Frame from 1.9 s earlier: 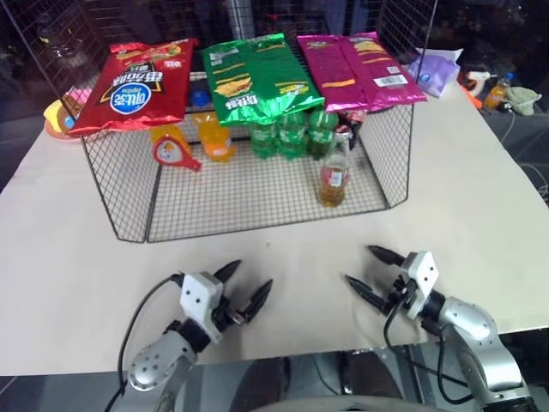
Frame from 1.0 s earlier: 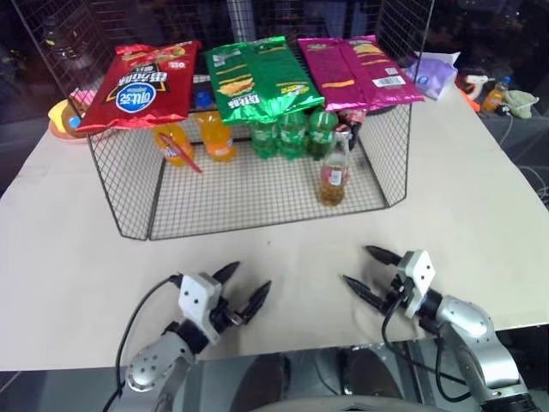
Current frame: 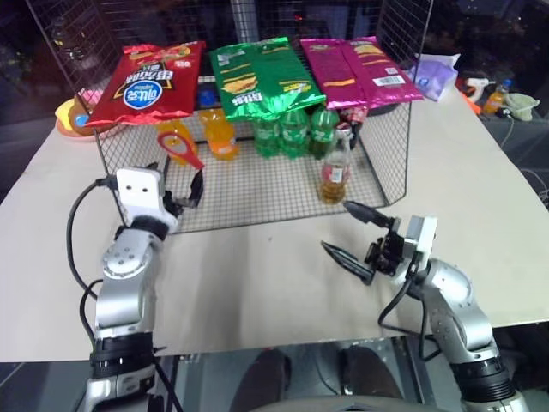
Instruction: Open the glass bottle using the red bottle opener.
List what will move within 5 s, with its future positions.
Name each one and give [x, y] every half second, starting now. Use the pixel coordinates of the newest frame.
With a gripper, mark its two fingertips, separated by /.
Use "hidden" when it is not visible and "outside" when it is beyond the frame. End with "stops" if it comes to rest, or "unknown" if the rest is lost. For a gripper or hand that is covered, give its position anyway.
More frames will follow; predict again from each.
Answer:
red bottle opener: [179, 148] [181, 148] [180, 149] [181, 149] [180, 152] [174, 151] [164, 144] [164, 147] [164, 150] [174, 147] [196, 145]
left gripper: [157, 162]/[202, 169] [159, 146]/[205, 150] [163, 137]/[206, 140] [164, 135]/[206, 136] [178, 135]/[188, 135] [170, 130]/[180, 131] [154, 124]/[167, 124] [156, 132]/[167, 133] [158, 141]/[166, 141] [172, 139]/[180, 139] [198, 137]/[206, 137]
right gripper: [321, 241]/[342, 203] [322, 230]/[347, 188] [323, 226]/[348, 184] [323, 228]/[348, 187] [322, 229]/[347, 188] stops

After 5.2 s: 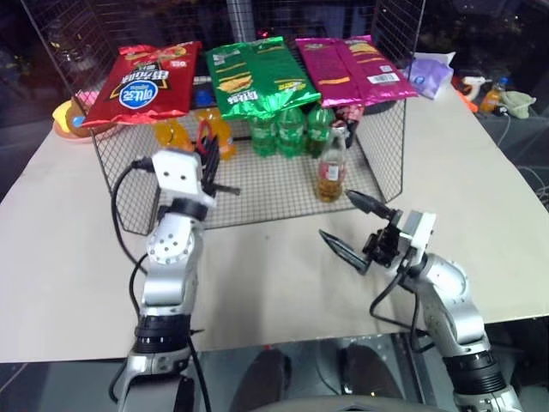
red bottle opener: [205, 144] [268, 170] [312, 209] [313, 209] [317, 203] [343, 191] [370, 179] [386, 174] [384, 177] [381, 177] [376, 178]
glass bottle: [334, 170] [334, 170] [334, 170] [334, 170] [334, 170] [334, 170] [334, 170] [334, 169] [334, 168] [331, 170] [313, 179]
metal bottle cap: [341, 128] [341, 128] [341, 128] [341, 128] [341, 128] [341, 128] [341, 128] [341, 127] [341, 126] [336, 130] [314, 142]
left gripper: [208, 136]/[216, 136] [278, 171]/[285, 173] [327, 215]/[332, 219] [327, 211]/[334, 219] [321, 201]/[333, 227] [321, 182]/[340, 206] [321, 163]/[347, 185] [327, 150]/[357, 170] [332, 152]/[357, 168] [328, 155]/[354, 171] [309, 165]/[338, 181]
right gripper: [319, 229]/[345, 191] [308, 237]/[329, 199] [298, 248]/[314, 216] [301, 243]/[308, 232] [305, 235]/[311, 225] [330, 219]/[336, 211] [356, 203]/[362, 198] [370, 195]/[376, 191] [369, 197]/[375, 193] [367, 197]/[374, 192] [362, 197]/[368, 192]

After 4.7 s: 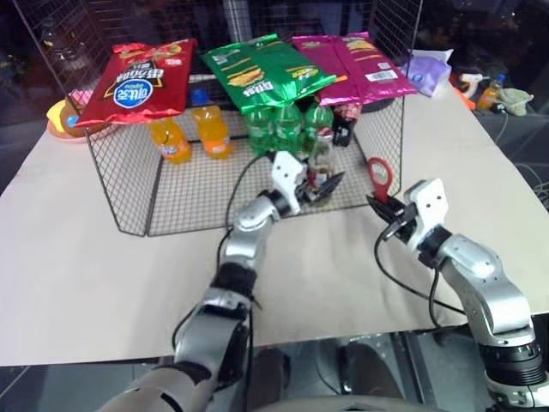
red bottle opener: [380, 178] [374, 179] [367, 180] [362, 180] [360, 181] [359, 181] [356, 181] [342, 178] [310, 175] [297, 175] [296, 173]
glass bottle: [321, 172] [307, 185] [293, 197] [282, 209] stops
metal bottle cap: [324, 133] [308, 148] [291, 162] [278, 174] [278, 174] [278, 174] [281, 174] stops
left gripper: [318, 157]/[345, 173] [303, 170]/[333, 187] [288, 183]/[322, 202] [275, 192]/[312, 214] [272, 179]/[310, 202] [272, 174]/[310, 198] [275, 173]/[307, 192] [279, 176]/[301, 186] stops
right gripper: [366, 197]/[372, 192] [360, 197]/[366, 193] [353, 198]/[359, 193] [348, 198]/[354, 193] [347, 199]/[353, 194] [345, 199]/[352, 194] [344, 199]/[350, 194] [334, 194]/[341, 188] [312, 183]/[316, 174] [305, 176]/[306, 164] [307, 164]/[309, 154]

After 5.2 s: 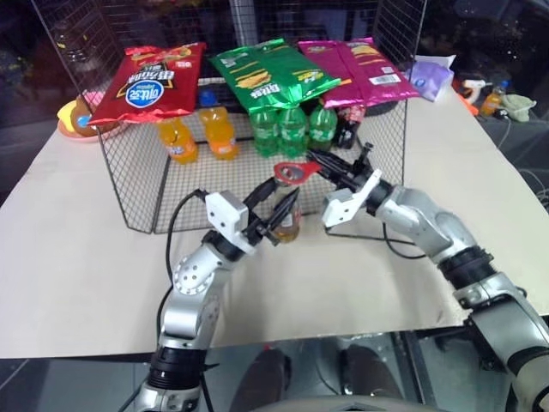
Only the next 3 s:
red bottle opener: [296, 172] [288, 155] [302, 149] [316, 143] [332, 159] [347, 217] [342, 237]
metal bottle cap: [286, 173] [284, 167] [282, 203] [280, 240] [279, 263] stops
left gripper: [278, 177]/[299, 188] [280, 175]/[301, 186] [275, 180]/[301, 195] [270, 184]/[302, 203] [265, 195]/[299, 216] [251, 220]/[285, 243] [220, 246]/[254, 265]
right gripper: [307, 156]/[310, 148] [299, 126]/[304, 119] [308, 136]/[314, 130] [317, 146]/[323, 140] [327, 175]/[335, 168] [337, 241]/[345, 231] [364, 264]/[382, 241]

